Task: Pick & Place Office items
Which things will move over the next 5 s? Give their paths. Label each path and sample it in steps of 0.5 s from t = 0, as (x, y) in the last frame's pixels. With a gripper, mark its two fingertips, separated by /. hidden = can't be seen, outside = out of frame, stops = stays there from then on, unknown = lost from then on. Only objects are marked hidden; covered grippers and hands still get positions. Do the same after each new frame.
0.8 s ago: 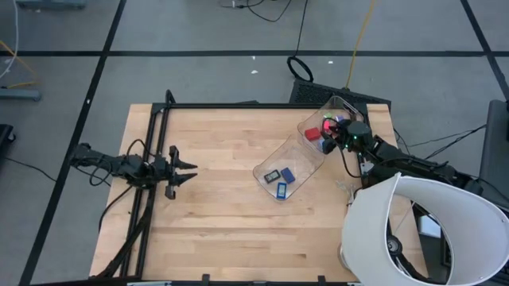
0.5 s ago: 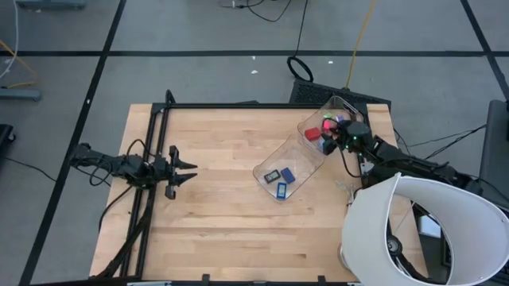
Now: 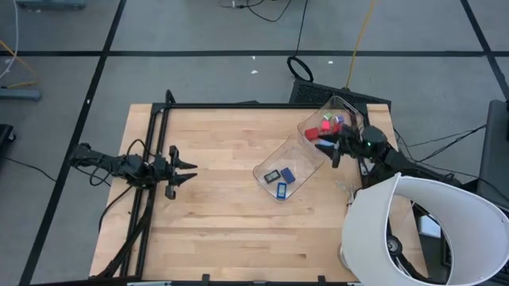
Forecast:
robot's right gripper: (316, 143)/(319, 136) (315, 166)/(313, 156) (329, 192)/(322, 182) (335, 184)/(329, 173) (327, 178)/(324, 167) (323, 180)/(321, 169) (320, 178)/(319, 167) stops

